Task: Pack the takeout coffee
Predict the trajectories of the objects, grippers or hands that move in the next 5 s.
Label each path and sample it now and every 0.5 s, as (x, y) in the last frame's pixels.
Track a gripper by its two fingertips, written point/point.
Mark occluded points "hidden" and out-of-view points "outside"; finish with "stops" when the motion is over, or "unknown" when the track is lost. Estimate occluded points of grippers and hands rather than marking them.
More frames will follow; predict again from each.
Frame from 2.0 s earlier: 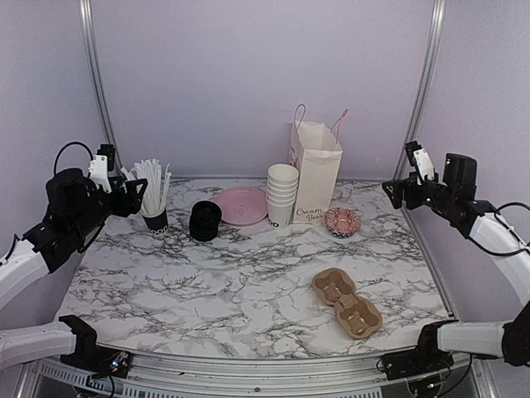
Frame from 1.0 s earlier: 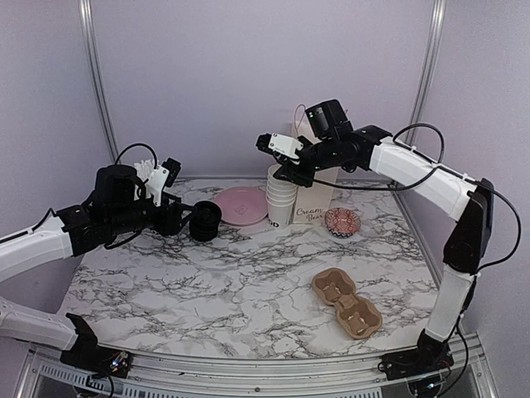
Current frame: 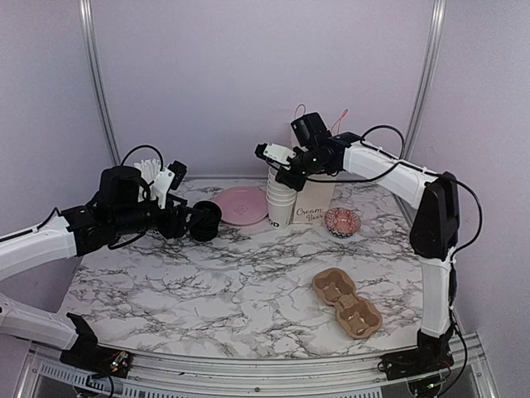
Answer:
white paper cup: (282, 182) (283, 179) (281, 168) (282, 162) (277, 244) (273, 292) stops
brown cardboard cup carrier: (347, 303) (347, 303) (347, 303) (347, 303) (347, 303) (347, 303) (347, 303) (351, 299) (378, 272) stops
robot's left gripper: (186, 204)/(202, 215) (187, 204)/(203, 215) (195, 210)/(210, 219) (192, 205)/(209, 213) (172, 193)/(193, 201) (170, 192)/(191, 201) (170, 193)/(191, 202) (171, 194)/(192, 204) (173, 196)/(193, 205) (202, 189)/(214, 195) (214, 210)/(229, 220)
robot's right gripper: (278, 181)/(281, 175) (278, 181)/(279, 181) (275, 172)/(275, 172) (279, 147)/(279, 147) (274, 283)/(274, 283) (277, 300)/(274, 293) (312, 316)/(303, 296) (326, 316)/(325, 314) (355, 284)/(355, 282) (334, 273)/(334, 261) (325, 273)/(325, 261)

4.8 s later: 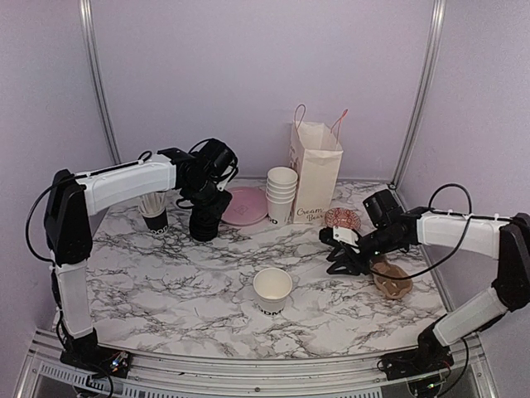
black cup lid: (206, 213) (206, 213) (206, 213) (206, 213) (206, 206) (219, 188) (238, 159) (242, 132) (246, 126) (256, 138) (259, 139)
robot's left gripper: (210, 204)/(224, 211) (214, 215)/(226, 223) (216, 215)/(224, 220) (217, 218)/(222, 222) (217, 218)/(219, 220) (223, 199)/(225, 200) (248, 159)/(250, 159) (244, 129)/(244, 128) (246, 120)/(246, 119) (260, 134)/(261, 133) (261, 132)/(261, 130)
robot's right gripper: (328, 272)/(328, 261) (324, 274)/(324, 262) (324, 274)/(324, 264) (324, 274)/(324, 265) (324, 276)/(324, 267) (323, 273)/(323, 265) (317, 196)/(315, 175) (287, 148)/(279, 146) (267, 139)/(256, 138) stops

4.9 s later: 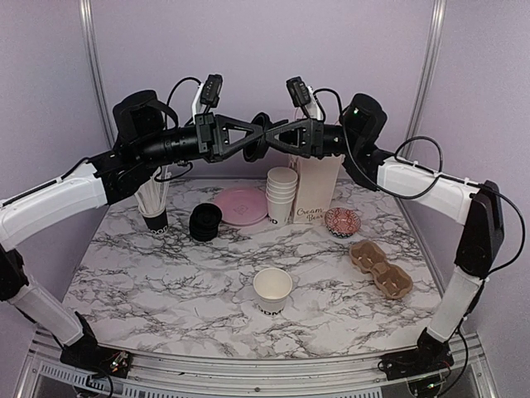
black cup lid: (258, 137) (271, 157) (275, 199) (280, 243) (281, 269) (278, 269) (277, 270) (278, 268) (280, 267) (278, 271) (275, 273)
robot's left gripper: (261, 132)/(261, 130) (249, 139)/(255, 133) (205, 201)/(221, 204) (201, 208)/(218, 211) (199, 206)/(215, 209) (198, 205)/(215, 209) (198, 205)/(215, 209) (198, 206)/(215, 210) (197, 208)/(214, 212) stops
robot's right gripper: (265, 136)/(254, 136) (276, 154)/(268, 150) (288, 233)/(283, 206) (289, 285)/(278, 258) (288, 283)/(278, 255) (285, 283)/(275, 257) (283, 286)/(273, 260) (279, 275)/(270, 247) (285, 279)/(276, 252) (283, 287)/(274, 262) (281, 284)/(272, 258)

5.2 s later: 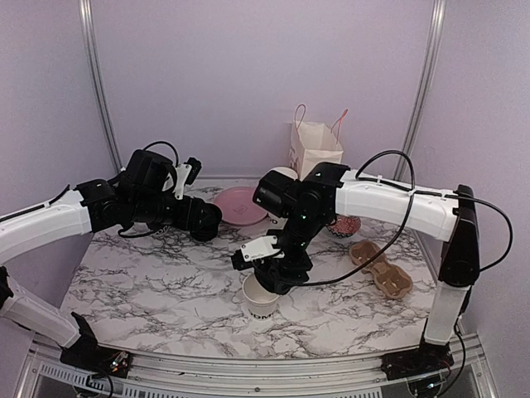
black cup lid: (272, 278) (267, 277) (267, 278) (278, 282) (299, 280) (311, 278) (313, 278) (306, 261) (286, 223) (284, 201) (284, 194)
robot's left gripper: (196, 211)/(212, 215) (195, 211)/(212, 215) (195, 210)/(211, 215) (195, 210)/(211, 215) (193, 236)/(208, 240) (198, 233)/(212, 239) (198, 230)/(213, 236) (196, 218)/(215, 228) (214, 171)/(237, 196) (256, 180)/(279, 217) (266, 177)/(291, 210)
robot's right gripper: (278, 291)/(269, 265) (274, 290)/(265, 263) (268, 292)/(258, 265) (267, 298)/(254, 263) (294, 262)/(289, 226) (322, 296)/(319, 278) (317, 292)/(315, 281) (313, 287)/(312, 285) (288, 216)/(287, 214) (297, 202)/(295, 201) (297, 203)/(295, 201)

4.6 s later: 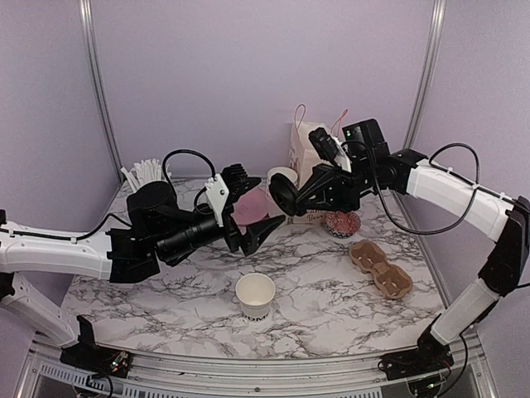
black cup lid: (284, 195) (284, 193) (285, 192) (285, 192) (283, 192) (262, 218) (247, 266) (250, 280) (253, 283) (253, 285) (257, 285)
robot's left gripper: (260, 181)/(284, 217) (266, 177)/(292, 209) (267, 179)/(294, 211) (272, 184)/(298, 218) (274, 182)/(299, 211) (247, 204)/(267, 230) (229, 263)/(245, 287) (237, 272)/(254, 295) (237, 275)/(253, 298) (240, 276)/(256, 298) (243, 275)/(259, 298)
robot's right gripper: (297, 204)/(295, 203) (298, 202)/(296, 201) (298, 202)/(296, 200) (299, 201)/(296, 200) (301, 202)/(291, 197) (318, 206)/(313, 182) (314, 242)/(310, 225) (310, 249)/(309, 234) stops

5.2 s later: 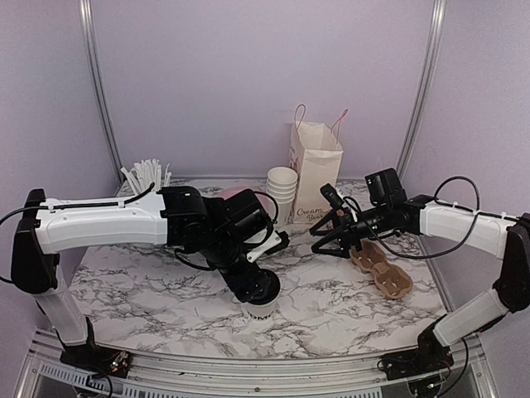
white paper cup: (260, 296) (260, 296) (260, 296) (261, 297) (260, 296) (258, 294) (258, 294) (258, 294) (253, 291) (249, 286) (248, 287)
black cup lid: (260, 286) (260, 286) (260, 286) (261, 287) (260, 286) (258, 285) (258, 284) (258, 284) (253, 282) (248, 276) (248, 278)
robot's left gripper: (245, 270)/(264, 296) (235, 254)/(260, 278) (225, 280)/(250, 283) (236, 277)/(257, 277) (235, 287)/(252, 287) (240, 287)/(258, 286) (219, 272)/(240, 272) (227, 270)/(241, 270) (233, 275)/(244, 274) (233, 273)/(242, 271) (220, 270)/(239, 267)
robot's right gripper: (313, 249)/(311, 233) (311, 247)/(311, 234) (291, 279)/(290, 275) (282, 279)/(281, 279) (276, 281)/(276, 281) (271, 274)/(272, 274) (277, 261)/(276, 258) (277, 285)/(277, 279) (273, 287)/(274, 282) (268, 282)/(270, 278) (275, 260)/(278, 254)

